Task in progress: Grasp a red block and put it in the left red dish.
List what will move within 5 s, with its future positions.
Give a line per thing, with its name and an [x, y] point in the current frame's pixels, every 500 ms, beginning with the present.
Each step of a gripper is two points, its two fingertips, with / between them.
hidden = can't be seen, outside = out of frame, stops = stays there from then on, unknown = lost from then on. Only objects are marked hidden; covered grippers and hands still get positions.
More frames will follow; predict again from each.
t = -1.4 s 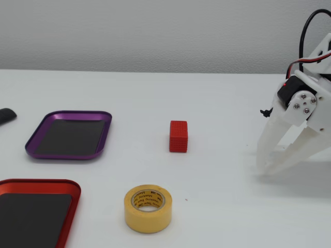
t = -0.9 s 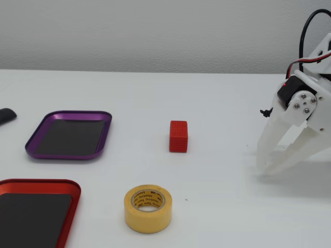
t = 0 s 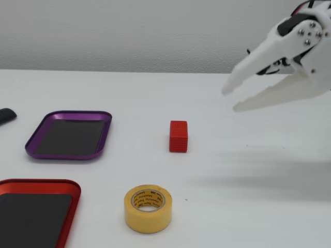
red block: [178, 136] [178, 136] [178, 136] [178, 136] [178, 136] [186, 136] [182, 97] [173, 78] [81, 183] [14, 212] hidden
white robot gripper: [224, 93]/[234, 109] [181, 89]/[218, 107] [166, 112]/[213, 122] [155, 121]/[205, 129] [151, 127]/[200, 136] [169, 138]/[202, 143] [166, 100]/[193, 105] [152, 73]/[196, 90] [55, 180]/[102, 189] [6, 212]/[31, 222] [4, 217]/[45, 224]

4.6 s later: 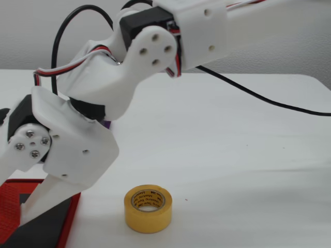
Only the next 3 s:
red block: [3, 213] hidden [1, 223] stops
white robot gripper: [0, 213]/[19, 224] [5, 218]/[51, 224] [24, 143]/[78, 153] [114, 81]/[164, 91] [203, 39]/[243, 60] [224, 82]/[251, 106] [219, 136]/[243, 158]

